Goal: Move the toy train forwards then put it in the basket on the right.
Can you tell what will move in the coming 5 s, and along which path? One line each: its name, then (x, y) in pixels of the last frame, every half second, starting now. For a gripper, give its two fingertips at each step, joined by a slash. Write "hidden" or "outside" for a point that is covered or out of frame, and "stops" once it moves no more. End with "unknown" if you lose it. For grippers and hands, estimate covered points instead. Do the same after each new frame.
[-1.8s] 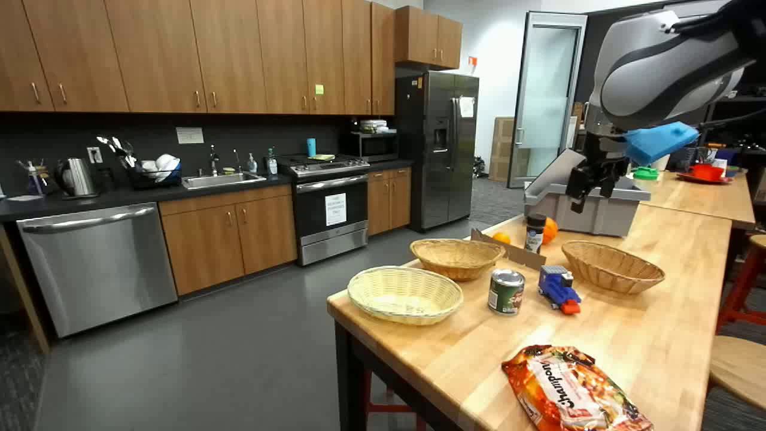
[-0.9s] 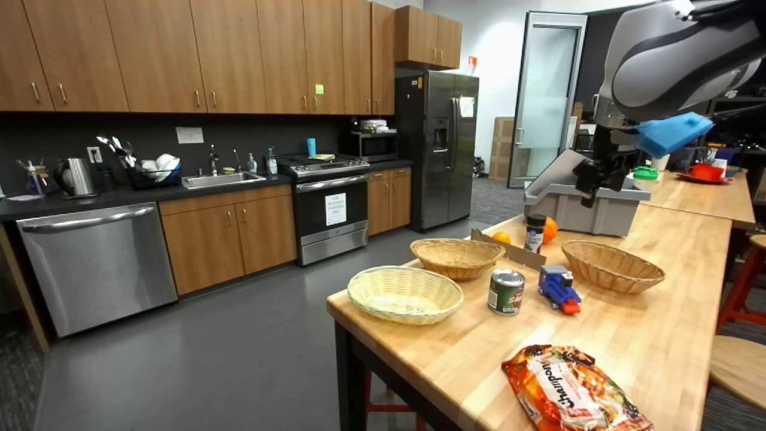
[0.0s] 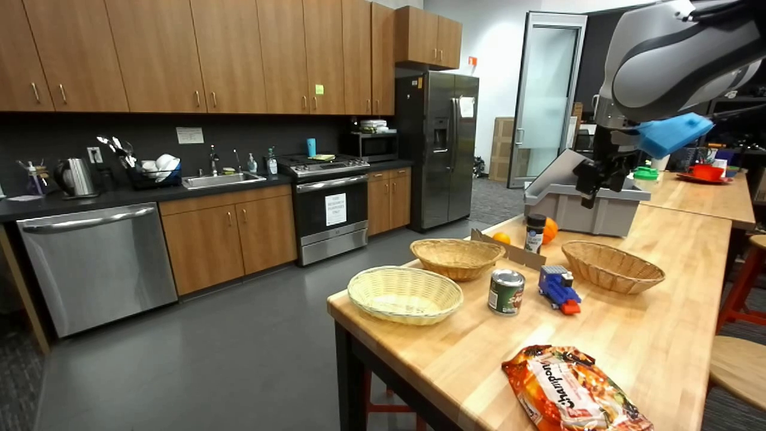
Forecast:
gripper: (613, 192)/(587, 207) (579, 199)/(548, 209) (516, 203)/(478, 207) (534, 225)/(494, 232) (560, 250)/(517, 258) (563, 237)/(519, 238) (578, 244)/(534, 242) (614, 265)/(567, 264) (604, 251)/(560, 254) (545, 217)/(507, 224) (543, 238)/(504, 245)

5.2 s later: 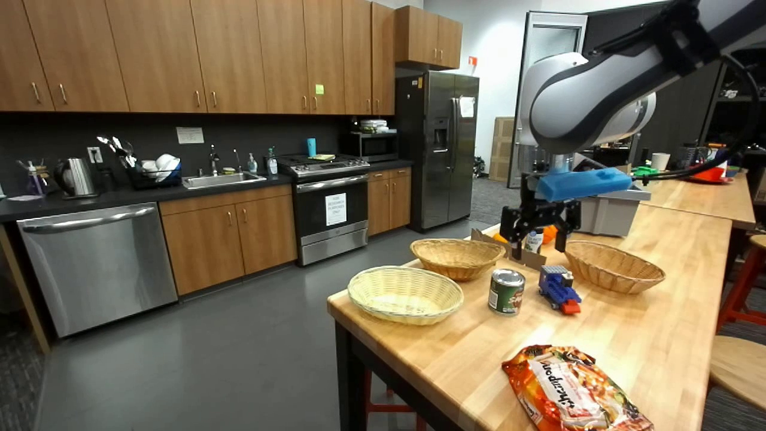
blue toy train: (559, 290) (559, 290) (559, 290) (559, 290) (559, 290) (559, 290) (559, 290) (559, 290) (560, 291) (573, 297) (596, 307)
gripper: (558, 253)/(518, 260) (602, 281)/(558, 287) (589, 256)/(548, 262) (560, 250)/(521, 256) (587, 273)/(545, 278) (590, 272)/(549, 278) (560, 265)/(522, 271) (549, 264)/(512, 269) (553, 266)/(515, 270) (581, 282)/(538, 284) (605, 291)/(559, 292)

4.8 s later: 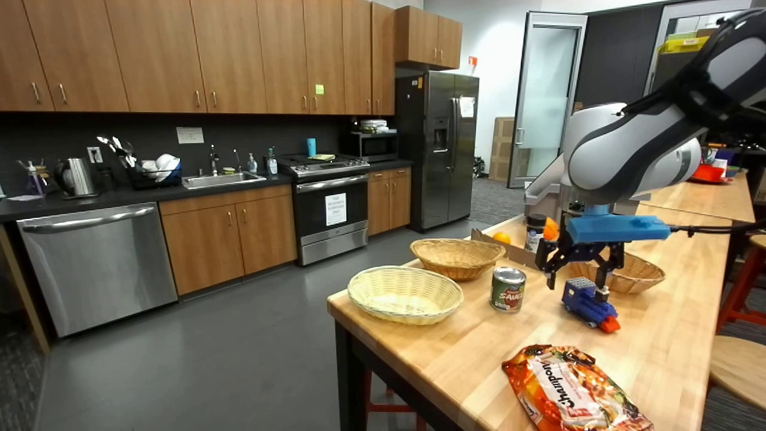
blue toy train: (589, 304) (608, 312) (614, 315) stops
gripper: (595, 288)/(551, 289) (621, 295)/(573, 296) (608, 261)/(562, 266) (604, 249)/(559, 255) (644, 293)/(594, 301) (636, 316)/(587, 323) (631, 309)/(583, 317) stops

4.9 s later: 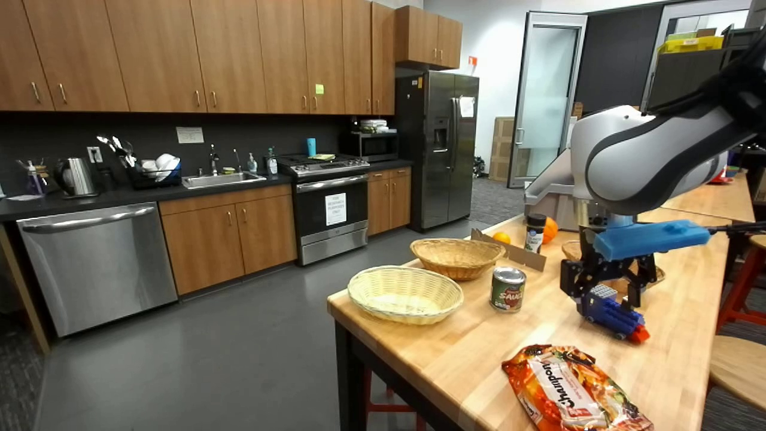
blue toy train: (614, 315) (615, 315) (615, 315) (612, 313) (609, 311) (605, 310) (607, 311) (617, 301) (622, 298) (614, 309) (614, 309)
gripper: (631, 307)/(584, 315) (641, 302)/(594, 312) (661, 302)/(612, 311) (633, 306)/(589, 313) (618, 307)/(584, 312) (615, 305)/(592, 308) (619, 306)/(596, 309) (636, 303)/(612, 306) (633, 284)/(610, 287) (627, 263)/(604, 267) (623, 265)/(609, 267)

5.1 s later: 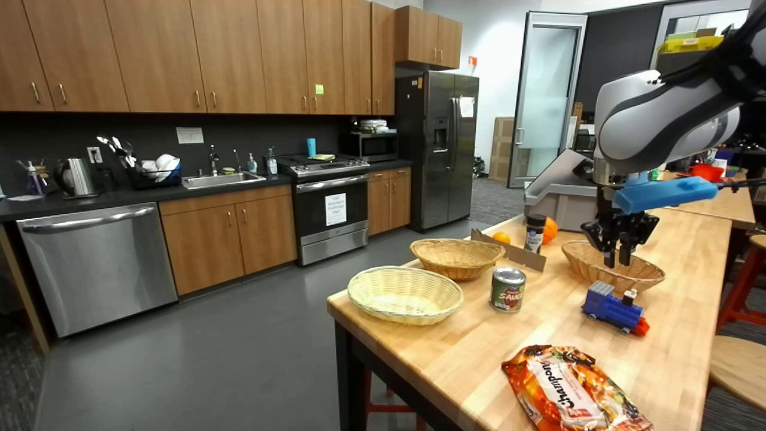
blue toy train: (614, 309) (614, 309) (614, 309) (614, 309) (614, 309) (614, 309) (614, 309) (614, 309) (616, 309) (632, 308) (647, 307)
gripper: (623, 265)/(609, 267) (623, 265)/(609, 267) (623, 265)/(609, 267) (616, 266)/(616, 266) (623, 266)/(610, 268) (635, 263)/(600, 269) (629, 272)/(588, 280) (631, 291)/(590, 299) (633, 295)/(591, 302) (652, 294)/(610, 302) (676, 294)/(634, 304)

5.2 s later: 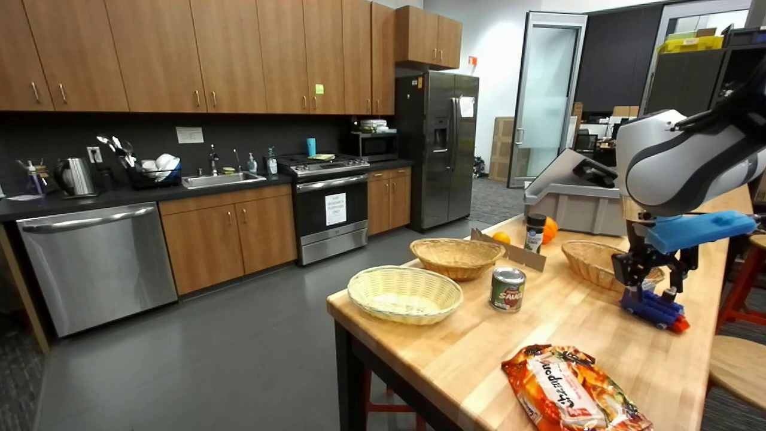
blue toy train: (653, 306) (638, 300) (640, 292) (642, 275) (634, 260) (613, 251) (599, 249) (601, 245) (602, 239) (612, 233) (620, 227)
brown wicker basket: (613, 267) (610, 265) (610, 263) (610, 263) (610, 263) (611, 263) (618, 257) (622, 249) (622, 252) stops
gripper: (674, 292)/(638, 301) (656, 286)/(647, 289) (652, 278)/(646, 280) (654, 261)/(648, 263) (647, 245)/(641, 247) (622, 239)/(617, 241) (609, 237)/(604, 239) (611, 234)/(606, 236) (609, 227)/(605, 228) (621, 224)/(617, 225) (634, 212)/(629, 213)

